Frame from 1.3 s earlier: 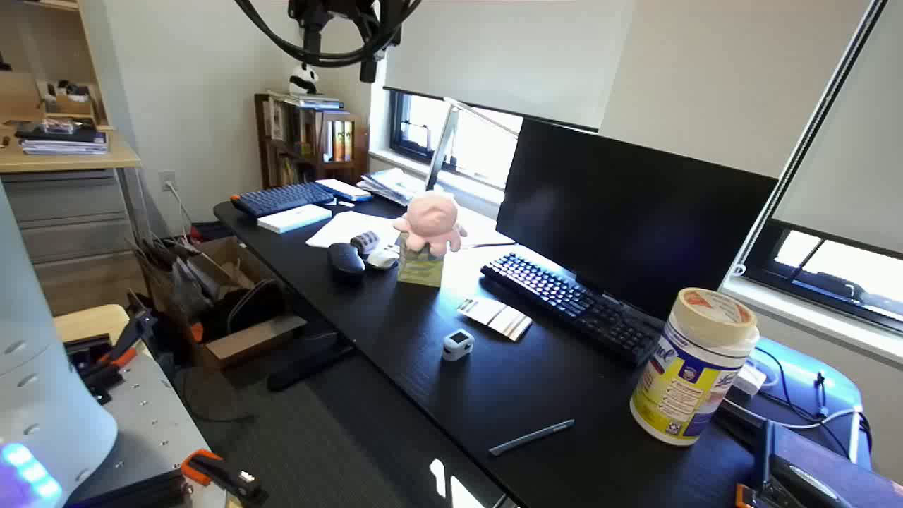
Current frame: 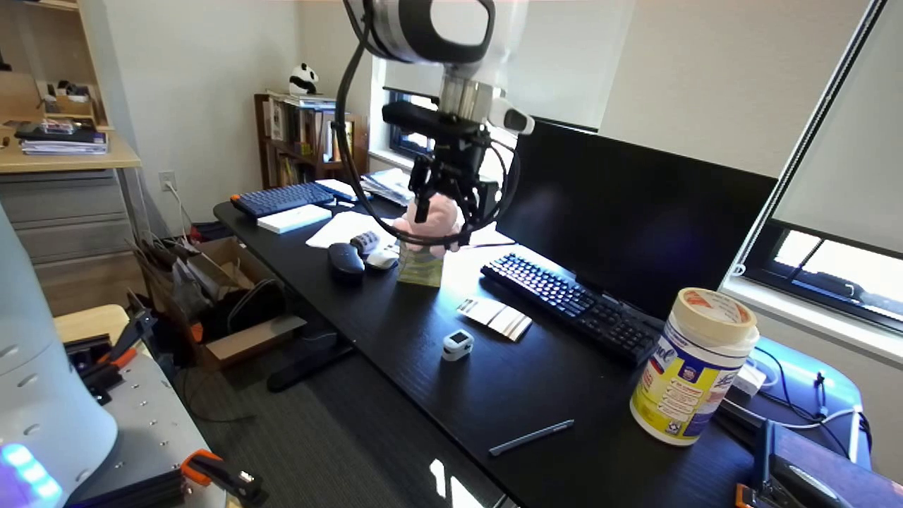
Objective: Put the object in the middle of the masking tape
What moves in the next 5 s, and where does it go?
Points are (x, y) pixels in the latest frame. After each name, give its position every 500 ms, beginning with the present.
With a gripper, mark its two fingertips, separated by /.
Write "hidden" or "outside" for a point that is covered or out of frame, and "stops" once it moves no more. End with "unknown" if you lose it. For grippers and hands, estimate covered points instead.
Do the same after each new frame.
small white digital device: (457, 346) (457, 346) (457, 346) (457, 346) (457, 346) (469, 335) (496, 307) (584, 210) (645, 162) (665, 198) (696, 267)
gripper: (461, 242)/(422, 222) (468, 311)/(431, 288) (474, 342)/(439, 319) (475, 350)/(442, 328) (470, 354)/(446, 336) (464, 352)/(452, 342) (501, 324)/(487, 311) (605, 205)/(585, 195) (658, 172)/(636, 164) (679, 212)/(660, 202) (710, 279)/(694, 265)

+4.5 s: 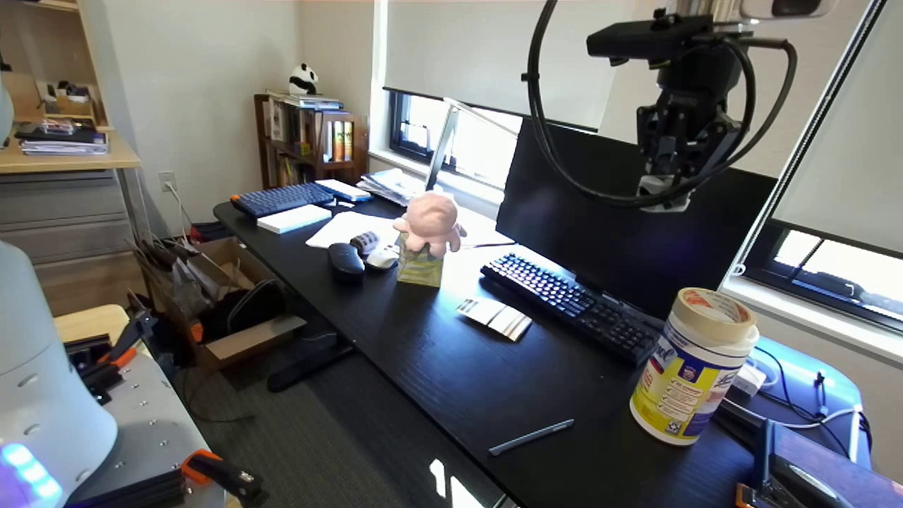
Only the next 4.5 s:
small white digital device: (663, 193) (694, 262) (705, 283) (713, 298) (717, 307) stops
gripper: (676, 206)/(656, 196) (709, 278)/(692, 265) (728, 281)/(714, 267) (723, 308)/(710, 294) (734, 313)/(714, 291) (761, 269)/(725, 238) (751, 199)/(690, 180) (683, 173)/(613, 160) (518, 175)/(467, 158) (458, 184)/(418, 168)

